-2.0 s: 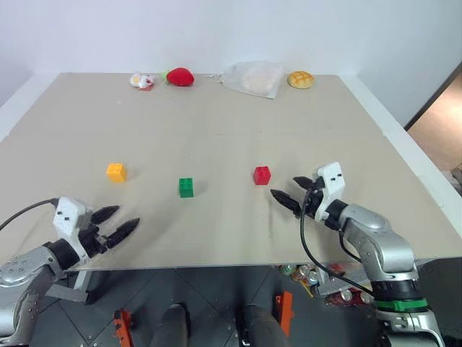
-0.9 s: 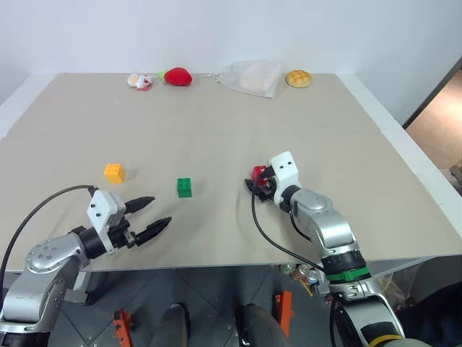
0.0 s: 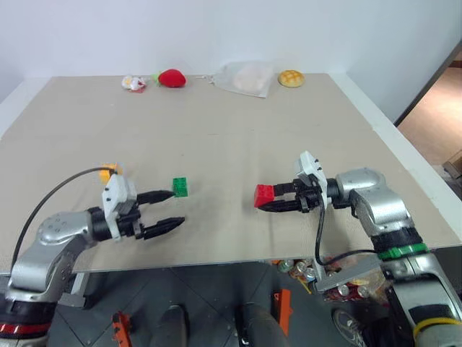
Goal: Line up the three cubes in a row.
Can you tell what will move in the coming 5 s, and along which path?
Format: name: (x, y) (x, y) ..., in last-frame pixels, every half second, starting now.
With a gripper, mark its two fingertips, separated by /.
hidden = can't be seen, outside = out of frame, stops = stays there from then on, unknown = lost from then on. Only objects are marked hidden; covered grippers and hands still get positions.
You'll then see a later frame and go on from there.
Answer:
red cube: (264, 196) (258, 200) (253, 209) (261, 206) stops
green cube: (180, 187) (178, 187) (178, 187) (178, 187) (177, 187) (174, 188) (176, 187) (176, 187) (181, 185) (202, 198) (217, 204)
left gripper: (175, 193)/(186, 218) (183, 189)/(194, 211) (183, 188)/(195, 210) (179, 189)/(193, 210) (176, 185)/(190, 206) (159, 187)/(175, 204) (158, 182)/(173, 198) (164, 177)/(176, 194) (176, 182)/(184, 193) (198, 194)/(205, 207) (212, 200)/(219, 214)
right gripper: (266, 191)/(257, 207) (259, 194)/(253, 211) (253, 202)/(250, 219) (261, 199)/(258, 217) (258, 195)/(259, 221) (272, 173)/(275, 203) (244, 181)/(251, 220) (235, 184)/(240, 225) (235, 181)/(238, 222) (252, 182)/(254, 220) (279, 181)/(277, 213)

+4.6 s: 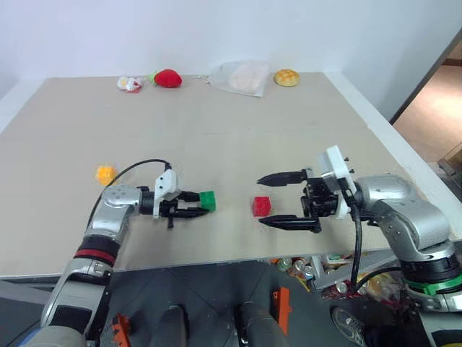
green cube: (207, 201) (219, 205) (222, 210) (221, 207) (220, 205) (220, 205) (220, 205) (219, 205) (222, 206) stops
yellow cube: (106, 176) (105, 176) (105, 176) (106, 175) (106, 175) (106, 175) (104, 176) (103, 176) (106, 175) (110, 172) (113, 169)
left gripper: (203, 197)/(210, 210) (215, 200)/(221, 215) (218, 205)/(223, 220) (217, 202)/(222, 216) (216, 201)/(222, 214) (210, 192)/(214, 216) (171, 196)/(178, 221) (108, 177)/(131, 191) (89, 181)/(117, 186) (96, 176)/(121, 178) (106, 170)/(125, 171)
right gripper: (256, 182)/(258, 220) (285, 181)/(282, 212) (288, 178)/(284, 207) (286, 175)/(281, 205) (284, 174)/(280, 205) (284, 174)/(279, 205) (276, 169)/(270, 200) (243, 150)/(234, 184) (226, 159)/(221, 196) (227, 159)/(221, 195) (233, 156)/(225, 190)

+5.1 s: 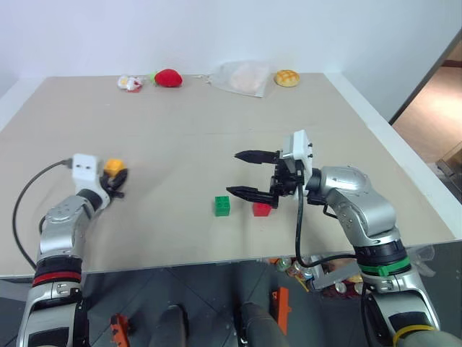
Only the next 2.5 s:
yellow cube: (114, 168) (148, 176) (166, 192) (180, 204) (180, 206) (180, 208)
left gripper: (108, 169)/(126, 169) (144, 175)/(160, 181) (163, 189)/(176, 200) (178, 198)/(188, 214) (175, 198)/(180, 221) (172, 199)/(173, 227)
right gripper: (234, 155)/(226, 189) (256, 162)/(247, 192) (275, 168)/(265, 196) (289, 172)/(279, 199) (289, 170)/(279, 197) (289, 167)/(279, 194)

